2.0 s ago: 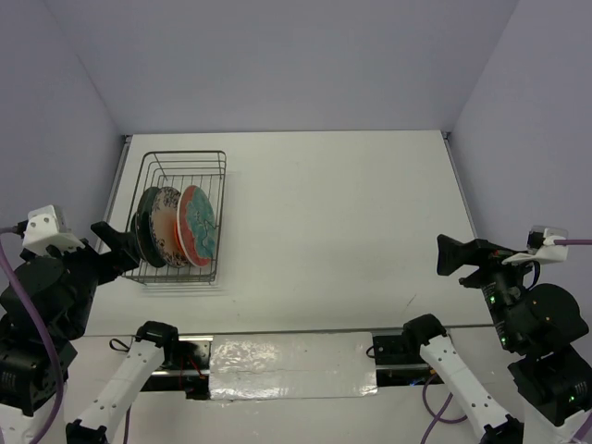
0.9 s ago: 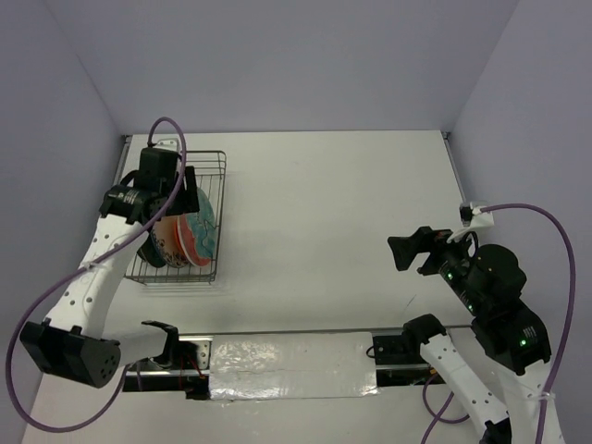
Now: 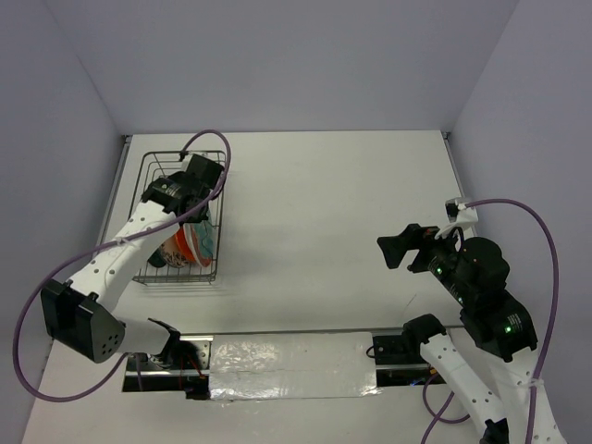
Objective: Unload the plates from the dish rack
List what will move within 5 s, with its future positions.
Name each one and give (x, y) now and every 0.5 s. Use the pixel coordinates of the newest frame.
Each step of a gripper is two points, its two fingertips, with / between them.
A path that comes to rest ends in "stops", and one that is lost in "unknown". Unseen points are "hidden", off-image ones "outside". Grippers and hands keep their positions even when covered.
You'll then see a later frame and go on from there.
red and teal flower plate: (197, 226) (192, 220) (184, 201) (225, 210) (263, 218) (279, 214) (306, 198) (302, 181) stops
robot's left gripper: (183, 214)/(186, 214) (179, 207)/(183, 207) (167, 185)/(171, 185) (196, 202)/(199, 202) (241, 212)/(243, 212) (212, 196)/(240, 190) (150, 201)/(186, 189) (145, 209)/(183, 200) (142, 206)/(181, 196) (136, 205)/(164, 198) (144, 213)/(169, 209)
robot's right gripper: (379, 237)/(411, 235) (379, 236)/(410, 235) (376, 232)/(407, 231) (325, 220)/(339, 217) (297, 215)/(303, 213) (302, 215)/(303, 215) (333, 201)/(334, 202) (320, 175)/(325, 182) (332, 180)/(352, 196) (333, 204)/(359, 213) (321, 213)/(347, 219)

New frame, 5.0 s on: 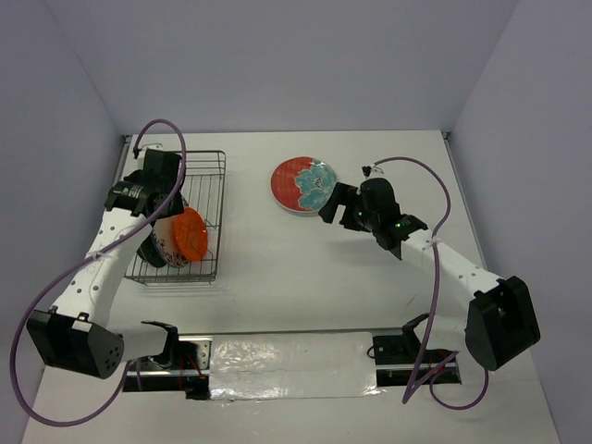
white plate with blue floral rim: (171, 228) (173, 228) (177, 226) (172, 220) (167, 198) (186, 186) (256, 210) (274, 212) (310, 188) (307, 179) (310, 180)
robot's left gripper: (143, 213)/(168, 208) (149, 218)/(161, 217) (160, 219)/(164, 219) (156, 211)/(159, 211) (141, 180)/(145, 180) (155, 184)/(159, 184) (219, 204)/(222, 204) (196, 194)/(226, 189) (150, 223)/(186, 217) (151, 231)/(186, 226) (151, 231)/(186, 225)
robot's right gripper: (321, 212)/(347, 218) (317, 217)/(344, 223) (318, 220)/(344, 226) (318, 223)/(343, 229) (318, 221)/(344, 228) (296, 220)/(314, 221) (283, 221)/(294, 216) (292, 220)/(294, 221) (327, 190)/(329, 192) (322, 188)/(325, 191) (316, 176)/(337, 188)

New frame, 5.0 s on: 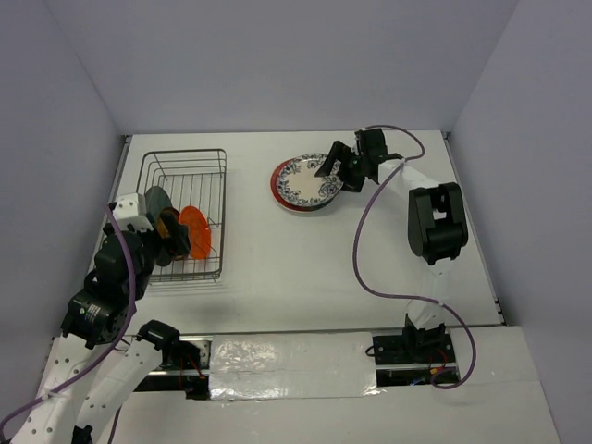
large dark teal plate: (158, 226) (158, 226) (158, 226) (158, 226) (158, 226) (158, 226) (158, 226) (158, 226) (160, 224) (161, 219) (155, 206)
robot's left gripper: (151, 231)/(186, 225) (149, 231)/(184, 225) (148, 231)/(183, 224) (148, 232)/(183, 225) (141, 236)/(177, 226) (120, 220)/(157, 207) (127, 213)/(158, 206) (137, 213)/(151, 210) (140, 214)/(146, 213) (142, 208)/(146, 208) (126, 189)/(130, 189)
robot's right gripper: (316, 176)/(337, 188) (315, 188)/(339, 197) (309, 191)/(334, 197) (306, 190)/(331, 195) (309, 200)/(334, 203) (320, 211)/(346, 213) (318, 229)/(342, 226) (318, 233)/(342, 229) (321, 231)/(345, 226) (323, 233)/(346, 229) (324, 234)/(347, 230)

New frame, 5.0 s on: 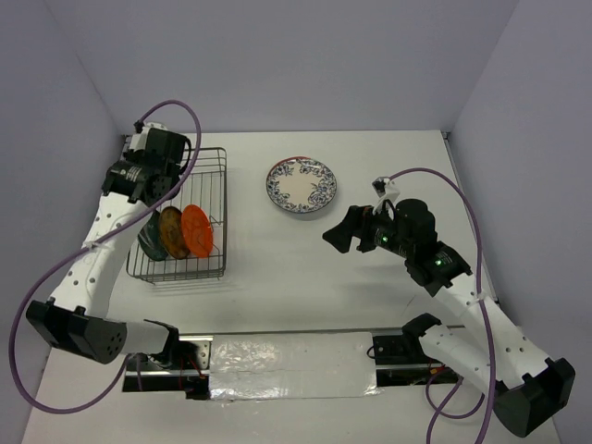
large dark teal plate: (155, 207) (145, 177) (242, 220) (255, 220) (294, 193) (302, 174) (300, 178) stops
robot's left gripper: (126, 189)/(130, 189) (111, 173)/(115, 172) (205, 206)/(207, 206) (206, 202)/(221, 200) (158, 215)/(191, 207) (163, 230)/(196, 225) (164, 230)/(197, 225) (164, 230)/(197, 225) (165, 230)/(198, 225) (159, 232)/(192, 225) (144, 234)/(178, 222)
robot's right gripper: (324, 234)/(347, 230) (314, 230)/(331, 223) (282, 224)/(296, 219) (286, 220)/(286, 220) (324, 203)/(326, 204) (321, 179)/(323, 180) (319, 184)/(321, 186) (317, 186)/(319, 190) (308, 172)/(324, 188) (310, 179)/(334, 191) (333, 178)/(362, 187)

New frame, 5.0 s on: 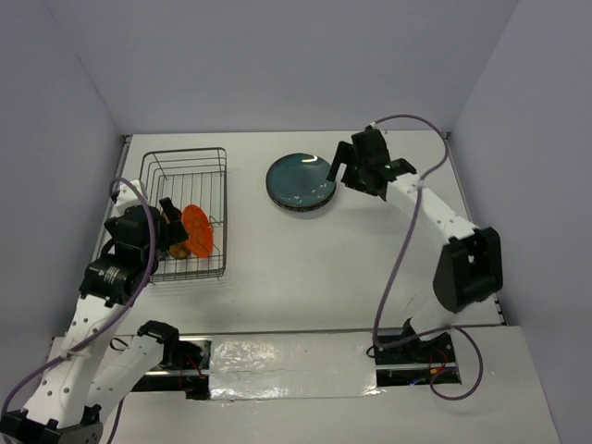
small orange plate: (197, 230) (197, 231) (197, 230) (194, 221) (195, 198) (240, 209) (262, 215) (283, 223) (289, 244) stops
robot's left gripper: (143, 235)/(178, 222) (161, 229)/(192, 220) (184, 234)/(193, 231) (184, 229)/(187, 229) (171, 199)/(174, 198) (225, 220)/(227, 220) (241, 223)/(244, 223) (174, 221)/(207, 213) (153, 227)/(188, 218) (148, 228)/(177, 221) (159, 227)/(169, 226)
robot's right gripper: (331, 178)/(360, 187) (329, 214)/(359, 216) (326, 229)/(354, 230) (326, 229)/(353, 230) (314, 231)/(337, 231) (275, 230)/(291, 226) (277, 223)/(277, 223) (298, 235)/(299, 236) (298, 253)/(310, 257) (318, 239)/(337, 244) (326, 238)/(346, 241)

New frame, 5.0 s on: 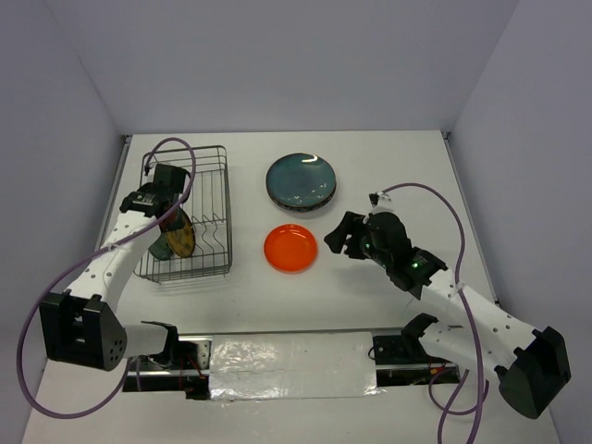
small yellow patterned plate: (179, 231) (179, 231) (179, 231) (180, 231) (180, 228) (172, 217) (198, 203) (262, 225) (274, 222) (292, 231) (291, 249)
robot's left gripper: (158, 227)/(170, 225) (162, 227)/(164, 226) (161, 230)/(167, 229) (163, 229)/(164, 229) (166, 221)/(168, 221) (154, 215)/(155, 216) (161, 202)/(163, 202) (233, 225)/(234, 226) (219, 225)/(245, 224) (140, 226)/(177, 215) (131, 229)/(168, 217)
robot's right gripper: (326, 238)/(346, 241) (326, 241)/(346, 244) (326, 241)/(346, 244) (326, 240)/(346, 243) (327, 239)/(346, 242) (326, 240)/(346, 243) (304, 243)/(323, 241) (288, 231)/(301, 228) (297, 228)/(297, 228) (313, 236)/(313, 236) (302, 246)/(317, 249)

